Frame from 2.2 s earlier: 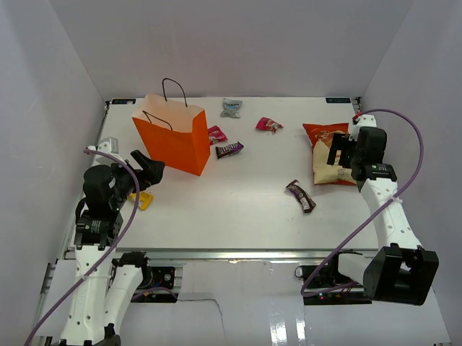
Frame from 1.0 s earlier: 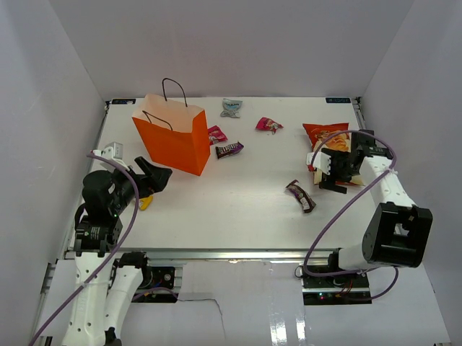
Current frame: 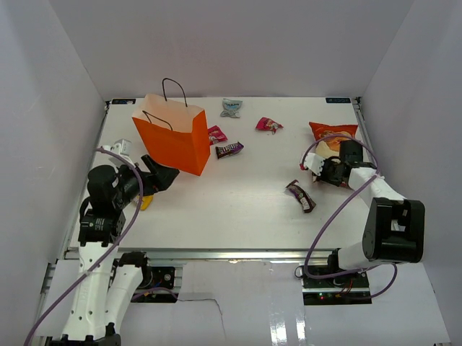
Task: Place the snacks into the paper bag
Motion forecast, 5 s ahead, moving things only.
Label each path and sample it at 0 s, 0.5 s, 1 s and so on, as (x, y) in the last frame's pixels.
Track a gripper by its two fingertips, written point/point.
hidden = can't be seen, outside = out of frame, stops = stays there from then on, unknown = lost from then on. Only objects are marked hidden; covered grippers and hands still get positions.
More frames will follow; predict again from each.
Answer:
large red and cream chip bag: (334, 154) (317, 157) (299, 159) (291, 163) (287, 165) (284, 164) (269, 158) (266, 156) (265, 153) (259, 135) (235, 85)
robot's left gripper: (161, 174)/(178, 170) (188, 169)/(198, 163) (237, 177)/(251, 165) (257, 178)/(271, 163) (267, 175)/(274, 167) (270, 174)/(270, 174) (258, 164)/(258, 164) (258, 161)/(258, 161) (261, 155)/(261, 155) (248, 121)/(260, 108) (158, 81)/(179, 83)
robot's right gripper: (325, 177)/(325, 176) (305, 164)/(305, 164) (291, 162)/(291, 162) (275, 168)/(276, 168) (275, 167)/(275, 167) (274, 175)/(279, 164) (282, 172)/(288, 148) (277, 175)/(284, 151) (278, 161)/(279, 158) (276, 143)/(279, 136) (257, 95)/(260, 88)

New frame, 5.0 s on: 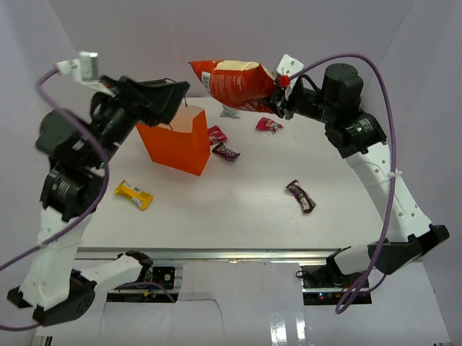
orange paper bag: (173, 136) (173, 136) (173, 136) (173, 136) (173, 136) (177, 137) (183, 140) stops
large red and cream chip bag: (236, 85) (204, 82) (187, 89) (187, 92) (186, 95) (184, 112) (182, 138) stops
yellow snack bar: (134, 195) (134, 195) (134, 195) (134, 195) (134, 195) (134, 195) (134, 195) (134, 195) (134, 195) (134, 194) (131, 181)
robot's left gripper: (167, 79)/(187, 80) (132, 122)/(155, 118) (111, 145)/(132, 139) (112, 155)/(132, 147) (107, 162)/(126, 154) (108, 166)/(127, 157) (112, 167)/(130, 158) (148, 191)/(169, 175) (139, 206)/(153, 188) (124, 204)/(138, 189) (131, 191)/(134, 187)
robot's right gripper: (258, 97)/(262, 90) (222, 94)/(225, 88) (212, 100)/(215, 94) (210, 103)/(212, 97) (211, 108)/(214, 101) (207, 110)/(213, 98) (205, 111)/(212, 94) (242, 136)/(251, 115) (274, 177)/(282, 159) (278, 179)/(287, 162) (278, 179)/(287, 161)

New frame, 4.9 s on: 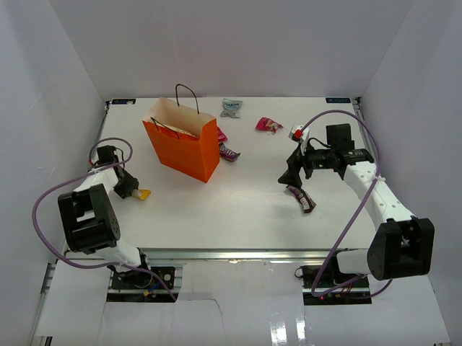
yellow snack bar: (133, 191) (126, 155) (132, 89) (178, 106) (190, 129) (191, 133) (191, 133) (191, 133) (191, 133) hidden hidden
long brown candy bar: (301, 196) (301, 196) (301, 196) (301, 196) (301, 196) (301, 196) (300, 194) (272, 167) (188, 99) (190, 121) (192, 132)
robot's left gripper: (130, 194)/(135, 188) (126, 155)/(128, 151) (142, 84)/(144, 80) (174, 107)/(178, 102) (173, 115)/(182, 98) (132, 102)/(154, 89) (129, 162)/(150, 150) (144, 185)/(162, 173) (153, 197)/(169, 185) (155, 200)/(170, 189) (158, 200)/(173, 188)
robot's right gripper: (278, 179)/(286, 162) (279, 177)/(287, 158) (279, 176)/(287, 158) (281, 176)/(289, 157) (281, 175)/(291, 159) (296, 187)/(314, 179) (300, 196)/(308, 193) (293, 161)/(295, 159) (189, 93)/(190, 90) (178, 115)/(189, 97) (240, 107)/(254, 89)

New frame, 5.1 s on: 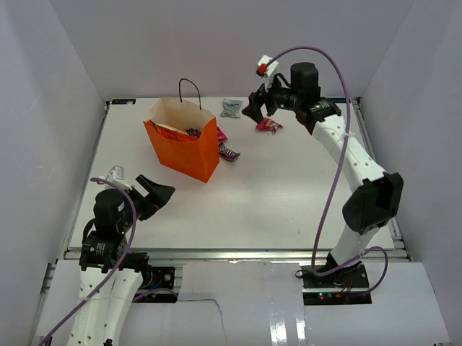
orange paper bag: (183, 139) (183, 139) (183, 139) (181, 138) (181, 138) (181, 138) (181, 138) (181, 138) (181, 138) (179, 136) (173, 136)
large red and cream chip bag: (180, 138) (180, 138) (180, 138) (178, 138) (178, 138) (178, 138) (178, 138) (178, 138) (178, 138) (176, 137) (170, 136)
brown and purple candy packet: (226, 152) (226, 152) (226, 152) (227, 137) (232, 98) (185, 109) (190, 129) (191, 130) (191, 130) hidden hidden
robot's left gripper: (158, 199)/(173, 188) (161, 198)/(176, 186) (163, 199)/(178, 187) (163, 199)/(178, 187) (165, 201)/(179, 189) (165, 200)/(179, 189) (171, 192)/(185, 182) (224, 177)/(246, 176) (249, 144)/(271, 141) (218, 139)/(238, 137) (206, 135)/(225, 133)
robot's right gripper: (241, 112)/(254, 94) (230, 160)/(238, 150) (223, 163)/(231, 152) (234, 159)/(237, 156) (236, 109)/(239, 106) (183, 114)/(187, 105) (191, 110)/(199, 95) (279, 127)/(289, 118) (307, 155)/(318, 150) (303, 169)/(312, 164) (302, 169)/(312, 165)

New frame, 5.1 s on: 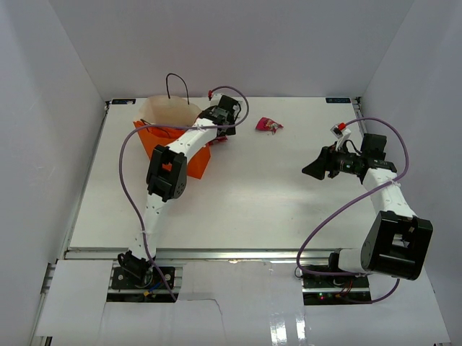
pink snack packet: (216, 135) (216, 135) (216, 138) (221, 139) (230, 128) (188, 93) (178, 121) stops
pink snack packet: (269, 125) (269, 125) (269, 125) (269, 125) (269, 125) (269, 125) (269, 125) (269, 125) (268, 126) (267, 129) (249, 130)
robot's left gripper: (204, 133)/(224, 131) (204, 132)/(223, 130) (207, 140)/(222, 137) (216, 142)/(225, 140) (233, 128)/(241, 127) (173, 97)/(182, 94) (159, 107)/(180, 99) (159, 115)/(181, 111) (155, 167)/(175, 162) (160, 174)/(179, 167) (160, 173)/(178, 167)
robot's right gripper: (302, 169)/(312, 165) (302, 170)/(311, 166) (302, 170)/(311, 165) (302, 170)/(311, 165) (302, 170)/(311, 165) (302, 167)/(311, 161) (288, 152)/(299, 145) (262, 125)/(277, 115) (269, 131)/(273, 111) (270, 130)/(272, 123) (262, 135)/(263, 132)

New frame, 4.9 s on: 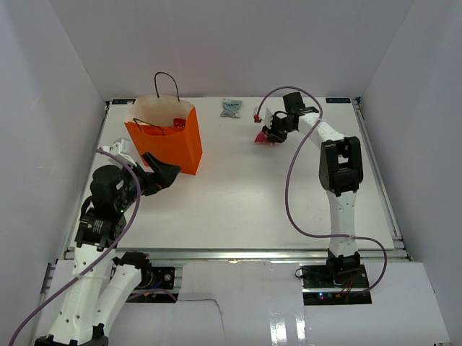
pink snack packet: (266, 138) (189, 101) (171, 113) (163, 123) (162, 123) (162, 123) (162, 123) (161, 121) (160, 120) (160, 120) hidden
silver and blue snack packet: (231, 108) (231, 108) hidden (231, 108) hidden hidden (231, 108) (232, 110) (234, 114) (245, 131) (215, 96)
robot's left gripper: (161, 173)/(179, 166) (157, 174)/(175, 169) (155, 185)/(171, 180) (174, 180)/(189, 172) (240, 145)/(261, 143) (231, 123)/(250, 123) (223, 99)/(242, 99) (224, 110)/(238, 109) (229, 115)/(236, 115) (240, 136)/(242, 136) (220, 112)/(222, 112)
robot's right gripper: (268, 140)/(269, 136) (200, 106)/(201, 100) (170, 114)/(175, 106) (190, 100)/(202, 84) (291, 144)/(308, 136) (298, 172)/(315, 162) (296, 174)/(312, 166) stops

